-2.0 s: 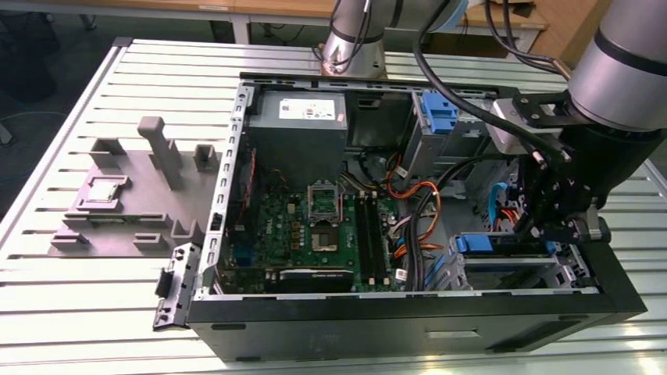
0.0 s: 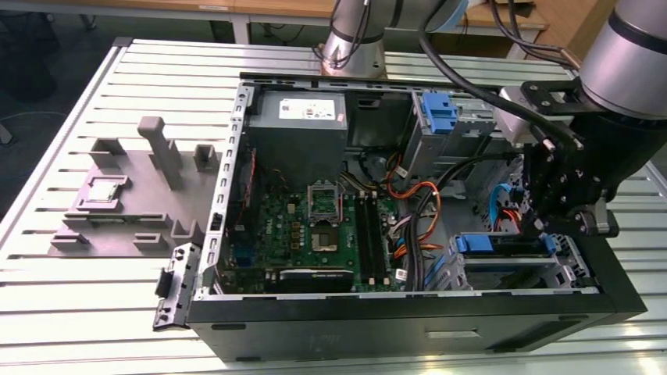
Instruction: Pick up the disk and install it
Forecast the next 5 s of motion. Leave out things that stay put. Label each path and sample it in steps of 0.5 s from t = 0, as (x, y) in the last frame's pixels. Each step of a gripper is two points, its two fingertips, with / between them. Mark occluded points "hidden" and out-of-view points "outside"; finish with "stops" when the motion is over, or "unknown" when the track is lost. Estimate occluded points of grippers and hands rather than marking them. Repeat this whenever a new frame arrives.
black robot gripper: (524, 235)/(520, 228) (524, 235)/(520, 228) (524, 235)/(520, 228) (524, 235)/(520, 228) (523, 235)/(519, 228) (520, 234)/(516, 227) (523, 231)/(519, 224) (526, 228)/(522, 220) (529, 225)/(524, 217) (529, 224)/(524, 216) (526, 218)/(521, 209)

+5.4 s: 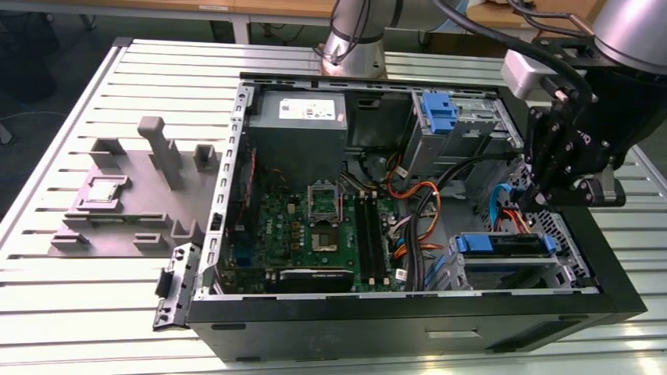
black robot gripper: (523, 211)/(518, 203) (522, 210)/(517, 202) (521, 209)/(516, 201) (521, 209)/(516, 200) (522, 206)/(517, 198) (523, 203)/(518, 195) (522, 200)/(517, 192) (518, 197)/(514, 189) (515, 195)/(511, 187) stops

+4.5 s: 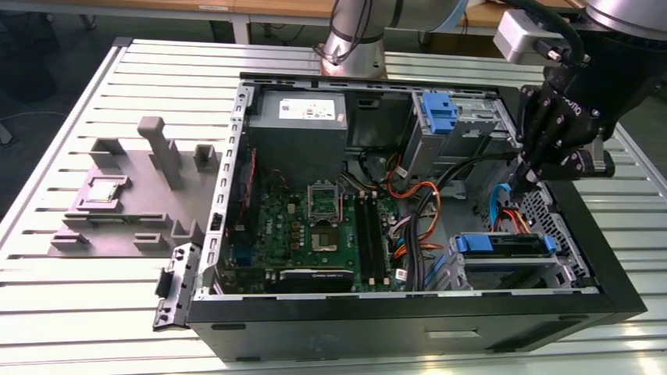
black robot gripper: (514, 194)/(510, 185) (514, 194)/(510, 185) (514, 194)/(509, 186) (513, 196)/(509, 188) (513, 198)/(509, 189) (511, 202)/(507, 193) (509, 206)/(505, 198) (507, 211)/(503, 203) (506, 216)/(501, 208) (506, 221)/(502, 213) (509, 228)/(505, 220)

